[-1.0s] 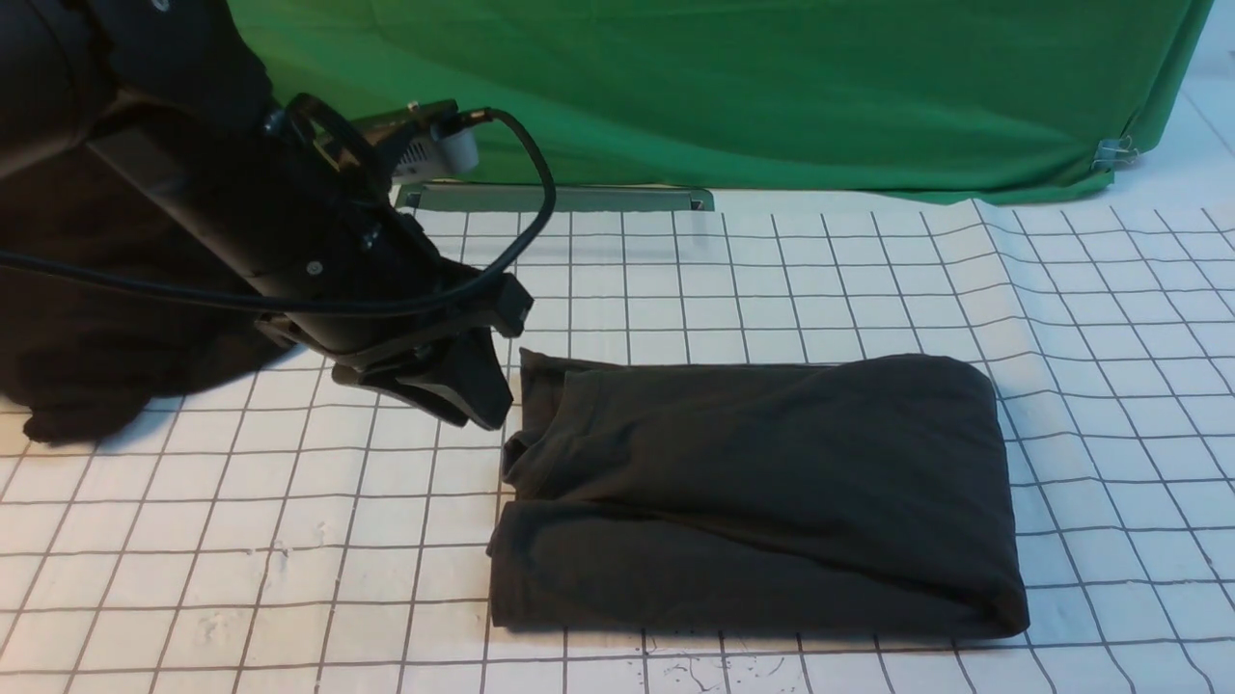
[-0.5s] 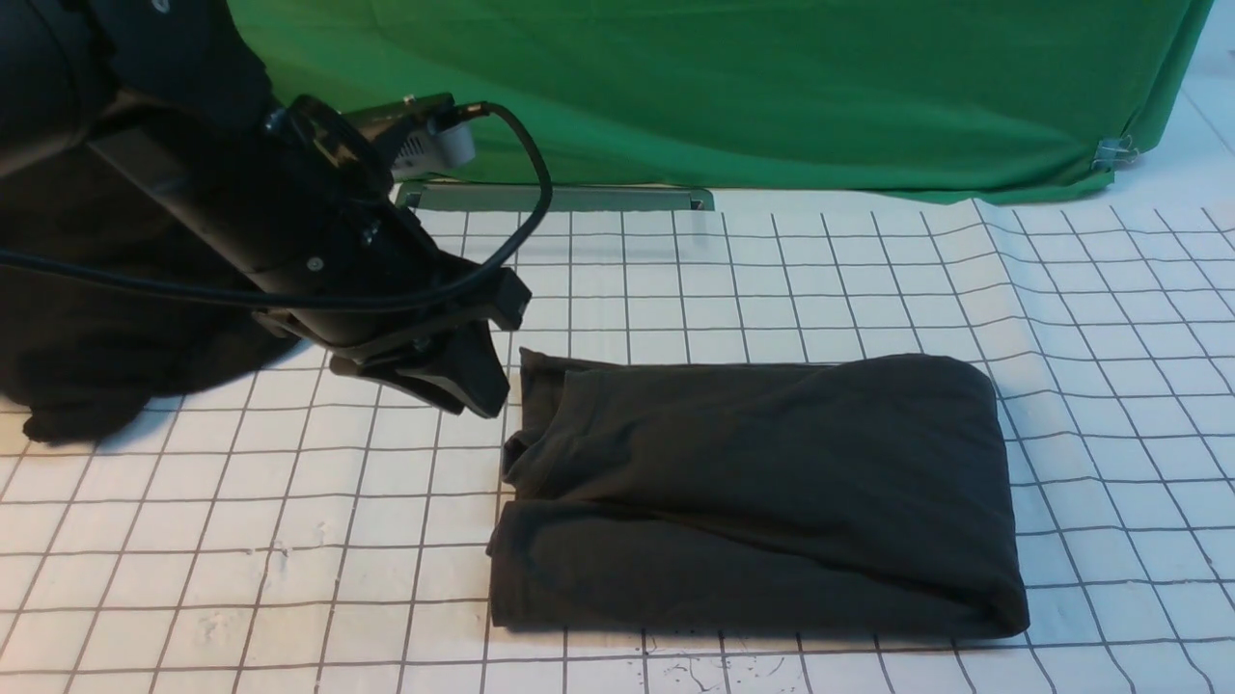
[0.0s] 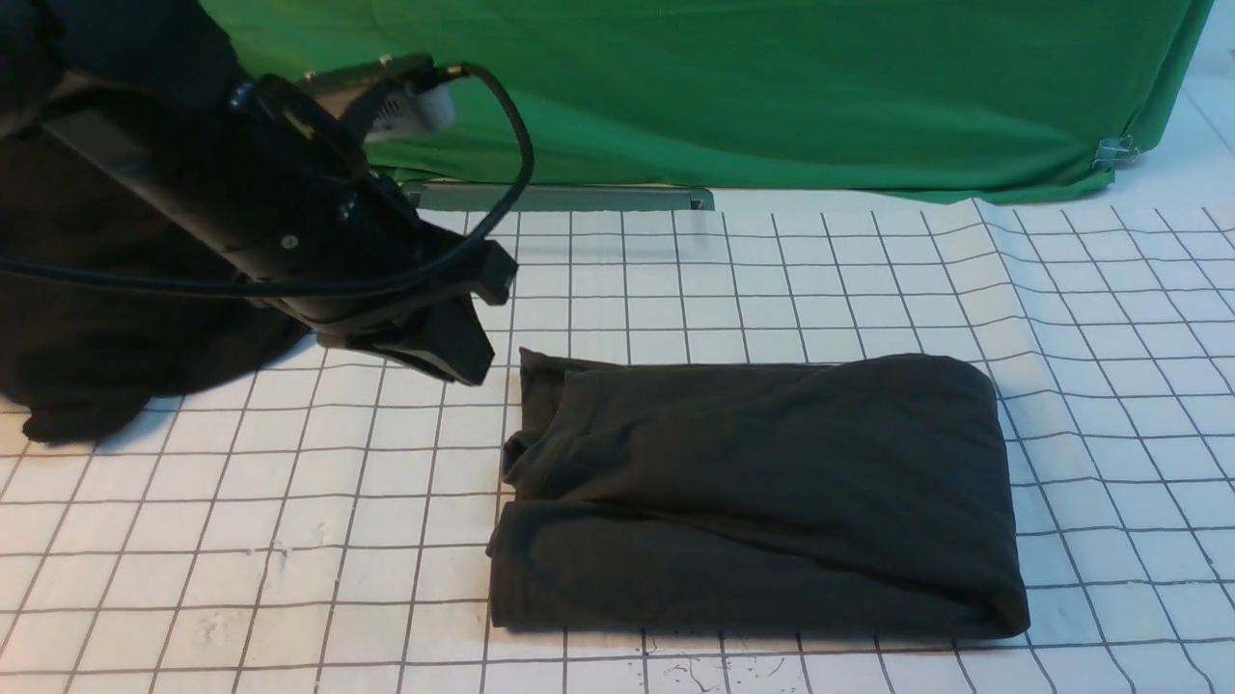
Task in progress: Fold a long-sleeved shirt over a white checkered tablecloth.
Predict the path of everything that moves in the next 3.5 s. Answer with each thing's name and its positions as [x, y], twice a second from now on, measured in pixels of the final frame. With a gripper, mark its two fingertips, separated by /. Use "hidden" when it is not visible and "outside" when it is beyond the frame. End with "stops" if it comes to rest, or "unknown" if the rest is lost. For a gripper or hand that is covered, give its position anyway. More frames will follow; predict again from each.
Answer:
robot's left gripper: [460, 364]/[478, 365] [206, 288]/[206, 288] outside [47, 472]/[47, 472] [65, 532]/[65, 532] outside outside outside

